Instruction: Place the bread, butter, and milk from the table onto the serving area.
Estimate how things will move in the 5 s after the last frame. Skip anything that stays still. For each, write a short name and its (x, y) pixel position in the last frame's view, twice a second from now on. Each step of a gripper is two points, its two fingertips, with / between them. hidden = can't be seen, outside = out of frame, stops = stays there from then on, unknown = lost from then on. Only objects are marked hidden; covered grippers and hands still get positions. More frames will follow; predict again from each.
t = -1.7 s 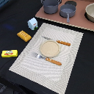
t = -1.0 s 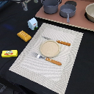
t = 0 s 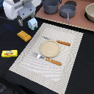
golden toy bread loaf: (24, 36) (24, 36) (24, 36) (24, 36) (24, 36) (25, 36) (27, 34) (31, 29) (37, 32) (43, 38) (47, 44)
gripper: (22, 22)/(32, 15) (22, 30)/(31, 23) (20, 34)/(29, 28) (19, 37)/(28, 31) (19, 39)/(28, 33) (22, 38)/(27, 34) (23, 36)/(29, 32) (28, 29)/(35, 26) (34, 29)/(41, 25) (40, 36)/(47, 32) (43, 46)/(50, 42)

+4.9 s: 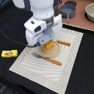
golden toy bread loaf: (47, 43) (48, 45) (50, 47) (50, 48) stops
gripper: (43, 44)/(50, 40) (44, 47)/(50, 44) (47, 48)/(53, 44) (46, 49)/(55, 45) (48, 46)/(60, 41) (38, 40)/(51, 36) (26, 39)/(40, 36) (14, 42)/(29, 39) (7, 46)/(21, 41) (7, 48)/(16, 38) (6, 51)/(12, 39)

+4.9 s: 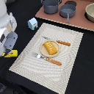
yellow butter box: (10, 53) (10, 53) (10, 53) (10, 53) (10, 53) (12, 53) (16, 49) (25, 43) (32, 47) (40, 59) hidden
gripper: (7, 50)/(12, 39) (7, 54)/(11, 42) (9, 57)/(11, 45) (10, 58)/(11, 47) (9, 55)/(10, 50) (11, 55)/(12, 50) (14, 49)/(16, 44) (22, 43)/(24, 38) (30, 49)/(32, 44) (39, 60)/(39, 55) (43, 67)/(43, 62)

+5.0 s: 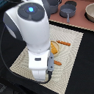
gripper: (43, 67)/(43, 62) (45, 70)/(45, 64) (45, 72)/(47, 58) (39, 63)/(41, 48) (31, 55)/(34, 42) (25, 48)/(29, 36) (23, 41)/(26, 29) (27, 32)/(29, 21) (33, 22)/(34, 13) (35, 17)/(36, 8) (31, 17)/(38, 10)

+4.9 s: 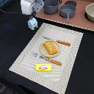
light blue milk carton: (33, 24) (33, 24) (33, 24) (33, 24) (33, 24) (33, 23) (37, 18) (43, 14) (48, 18) (54, 27) (58, 33)
gripper: (32, 17)/(37, 9) (30, 17)/(38, 12) (29, 20)/(38, 15) (29, 23)/(38, 18) (28, 25)/(36, 20) (28, 25)/(34, 22) (34, 17)/(40, 14) (39, 15)/(45, 11) (44, 19)/(51, 16) (50, 28)/(56, 25) (53, 34)/(59, 30)

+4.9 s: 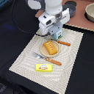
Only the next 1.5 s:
gripper: (53, 34)/(59, 30) (55, 32)/(63, 26) (57, 24)/(67, 18) (56, 12)/(67, 7)

